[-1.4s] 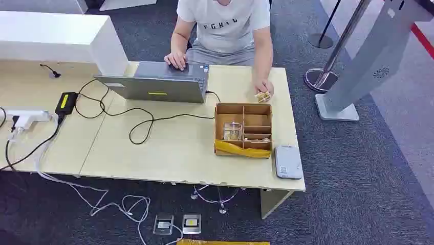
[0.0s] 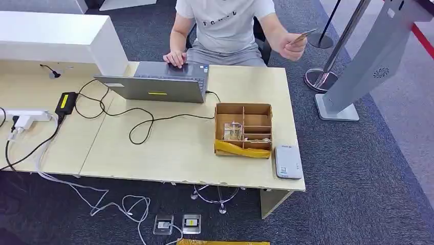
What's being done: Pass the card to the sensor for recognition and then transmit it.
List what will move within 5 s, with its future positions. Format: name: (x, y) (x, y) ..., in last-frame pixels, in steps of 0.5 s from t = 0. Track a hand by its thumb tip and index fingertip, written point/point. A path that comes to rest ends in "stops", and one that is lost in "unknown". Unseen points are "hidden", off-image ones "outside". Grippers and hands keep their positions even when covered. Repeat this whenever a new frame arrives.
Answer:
yellow patterned card: (303, 37) (300, 39) (297, 41) (296, 43) (304, 46) (311, 54) (312, 82) (314, 112) (315, 126) (320, 127) (304, 139)
human hand on the left: (186, 59)/(180, 67) (185, 59)/(179, 67) (185, 60)/(178, 66) (185, 60)/(178, 65) (185, 59)/(178, 61) (185, 58)/(179, 58) stops
human hand on the right: (300, 37)/(304, 41) (297, 39)/(300, 43) (294, 42)/(297, 45) (293, 44)/(296, 47) (301, 45)/(303, 50) (309, 51)/(309, 56) (310, 76)/(312, 80) (311, 101)/(315, 104) (311, 115)/(315, 118) (307, 104)/(309, 108) (275, 92)/(278, 94)
five-fingered robot hand: outside outside outside outside outside outside outside (319, 139)/(336, 95) (317, 137)/(328, 103) (318, 133)/(319, 121) (302, 143)/(302, 134)

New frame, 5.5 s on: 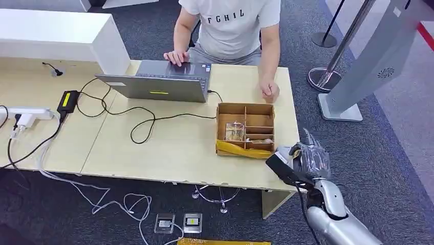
yellow patterned card: (294, 154) (292, 158) (295, 141) (298, 124) (301, 106) (287, 90) (273, 74) (250, 78) (243, 86) stops
human hand on the right: (269, 93)/(274, 96) (268, 93)/(273, 95) (267, 85)/(272, 89) (266, 76)/(271, 83) (265, 68)/(269, 77) (267, 70)/(272, 77) (269, 72)/(275, 76) (253, 73)/(254, 79) (245, 82)/(250, 88) (238, 82)/(241, 88) (238, 82)/(240, 88)
five-fingered robot hand: (293, 159)/(292, 150) (290, 163)/(290, 155) (295, 146)/(295, 137) (300, 128)/(301, 118) (305, 111)/(307, 100) (299, 111)/(302, 94) (294, 110)/(298, 87) (292, 133)/(305, 99) (278, 148)/(286, 111) (262, 150)/(269, 116) (254, 150)/(262, 115)

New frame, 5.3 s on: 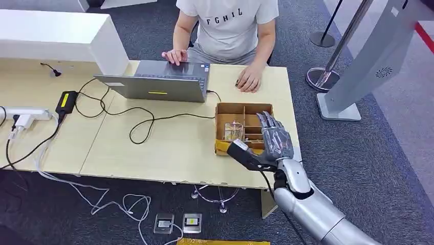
yellow patterned card: (257, 141) (257, 141) (257, 141) (257, 140) (254, 135) (253, 127) (257, 103) (259, 101) (260, 98) (254, 82) (248, 73)
human hand on the right: (237, 82)/(239, 88) (237, 82)/(239, 88) (237, 82)/(239, 88) (237, 82)/(239, 88) (237, 82)/(239, 88) (238, 82)/(240, 88) (244, 75)/(245, 84) (258, 76)/(258, 90) (263, 89)/(257, 94) (259, 78)/(254, 81) (253, 72)/(252, 76)
five-fingered robot hand: (250, 150)/(258, 114) (253, 153)/(261, 116) (258, 152)/(264, 121) (263, 144)/(265, 134) (260, 138)/(262, 129) (258, 129)/(259, 121) (262, 102)/(262, 93) (264, 100)/(264, 92) (263, 102)/(264, 88) (260, 109)/(271, 77) (286, 117)/(311, 83)

